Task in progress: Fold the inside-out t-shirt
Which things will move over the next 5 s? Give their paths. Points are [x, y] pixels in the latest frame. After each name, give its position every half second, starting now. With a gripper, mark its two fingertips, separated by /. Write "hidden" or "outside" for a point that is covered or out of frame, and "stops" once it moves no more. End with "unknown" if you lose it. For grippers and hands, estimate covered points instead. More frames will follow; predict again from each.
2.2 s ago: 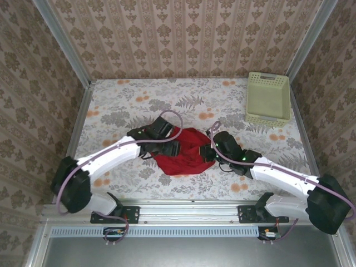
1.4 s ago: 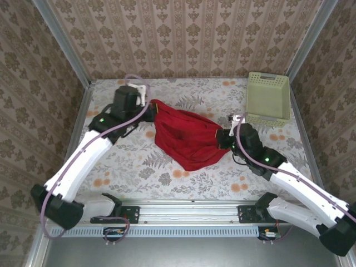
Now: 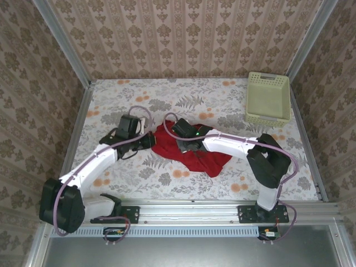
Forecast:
red t-shirt: [192, 148] [184, 133] [181, 143] [183, 144] [183, 144] [185, 146] [186, 146] [188, 146] [187, 146] [185, 146] [183, 147]
robot's left gripper: [154, 141]/[154, 141] [150, 98]/[150, 98] [135, 154]/[145, 151] [161, 161]/[173, 158] [159, 158]/[167, 154] [156, 151]/[165, 148] [160, 151]/[163, 150] [162, 147]/[162, 147] [170, 119]/[170, 119] [153, 157]/[153, 157] [154, 155]/[154, 155]
robot's right gripper: [185, 143]/[186, 142] [198, 110]/[199, 110] [179, 162]/[190, 158] [192, 139]/[206, 138] [200, 140]/[202, 140] [210, 158]/[211, 158] [192, 144]/[200, 144] [187, 146]/[188, 146] [205, 125]/[205, 125] [177, 158]/[185, 154] [181, 154]/[192, 150]

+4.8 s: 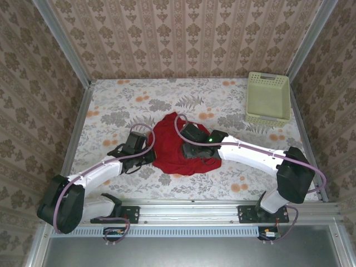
robot's left gripper: [154, 155]/[154, 155] [153, 155]/[153, 155] [150, 153]/[150, 153] [152, 153]/[152, 153] [153, 153]/[153, 153] [155, 153]/[155, 153] [155, 152]/[155, 152] [144, 134]/[144, 134] [146, 124]/[146, 124] [147, 150]/[147, 150] [146, 152]/[146, 152]
robot's right gripper: [185, 151]/[194, 148] [186, 152]/[186, 152] [217, 153]/[217, 153] [199, 145]/[212, 143] [184, 147]/[195, 145] [182, 142]/[189, 140] [182, 138]/[185, 137] [189, 119]/[189, 119] [201, 127]/[202, 127] [175, 143]/[181, 142] [196, 152]/[204, 150]

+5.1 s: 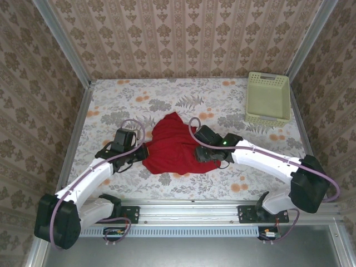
red t-shirt: [181, 147] [181, 147] [180, 148] [180, 148] [180, 149] [180, 149] [181, 145] [182, 137] [183, 135] [181, 142] [180, 149]
robot's left gripper: [146, 152]/[146, 152] [146, 152]/[146, 152] [146, 152]/[146, 152] [146, 152]/[146, 152] [146, 152]/[146, 152] [146, 153]/[146, 153] [144, 148]/[144, 148] [146, 138]/[146, 138] [133, 89]/[133, 89] [115, 91]/[115, 91] [165, 108]/[165, 108]
robot's right gripper: [198, 154]/[206, 152] [198, 157]/[202, 155] [213, 165]/[213, 165] [205, 162]/[211, 161] [196, 168]/[203, 167] [197, 170]/[201, 169] [204, 159]/[205, 159] [216, 142]/[217, 142] [224, 108]/[224, 108] [197, 123]/[197, 123] [235, 129]/[236, 129]

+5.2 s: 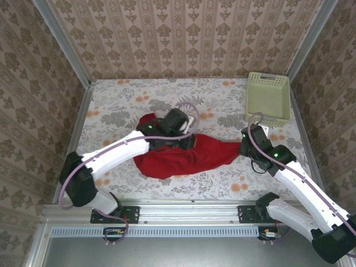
robot's left gripper: [190, 140]/[193, 141] [143, 136]/[156, 135] [135, 150]/[146, 146] [144, 142]/[147, 141] [140, 126]/[140, 126] [147, 129]/[147, 129] [154, 132]/[164, 132] [169, 152]/[177, 154] [171, 143]/[171, 143] [163, 135]/[163, 135] [147, 143]/[149, 143]
robot's right gripper: [247, 144]/[248, 144] [217, 143]/[230, 143] [183, 152]/[193, 150] [191, 149]/[192, 149] [199, 134]/[199, 134] [212, 136]/[213, 136] [206, 133]/[206, 133] [203, 132]/[203, 132] [207, 133]/[207, 133] [218, 132]/[218, 132] [201, 133]/[202, 133]

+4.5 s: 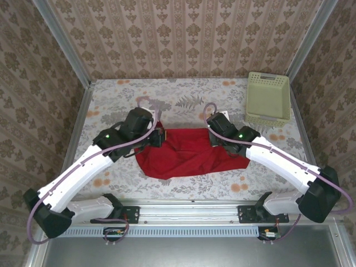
robot's left gripper: [164, 134]/[164, 134] [147, 143]/[149, 143] [148, 147]/[158, 148] [154, 148]/[162, 149] [151, 145]/[151, 145] [137, 141]/[137, 141] [135, 132]/[144, 131] [156, 142]/[165, 142] [162, 135]/[162, 135] [148, 117]/[148, 117] [147, 133]/[156, 133]
robot's right gripper: [218, 132]/[218, 132] [202, 133]/[202, 133] [194, 127]/[195, 127] [198, 132]/[199, 132] [205, 133]/[205, 133] [210, 131]/[211, 131] [201, 124]/[201, 123] [202, 127]/[202, 127] [204, 127]/[204, 127] [203, 126]/[204, 126] [205, 128]/[206, 128]

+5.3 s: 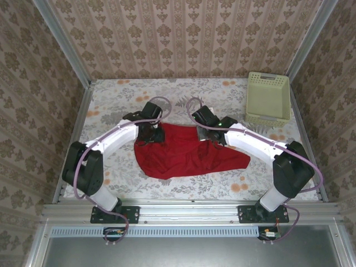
red t-shirt: [184, 151] [184, 151] [184, 151] [184, 151] [184, 151] [184, 150] [184, 149] [184, 145] [187, 138] [192, 137] [191, 140]
robot's left gripper: [156, 139]/[161, 139] [163, 135]/[168, 135] [166, 133]/[172, 133] [160, 132]/[167, 132] [161, 134]/[165, 134] [164, 139]/[166, 139] [158, 124]/[158, 124] [146, 128]/[146, 128] [123, 99]/[123, 99] [156, 122]/[156, 122] [149, 126]/[149, 126]
robot's right gripper: [207, 130]/[207, 130] [208, 131]/[208, 131] [208, 131]/[208, 131] [208, 132]/[208, 132] [208, 132]/[209, 132] [208, 132]/[209, 132] [217, 129]/[218, 129] [217, 129]/[218, 129] [228, 100]/[228, 100] [214, 118]/[214, 118] [214, 117]/[215, 117]

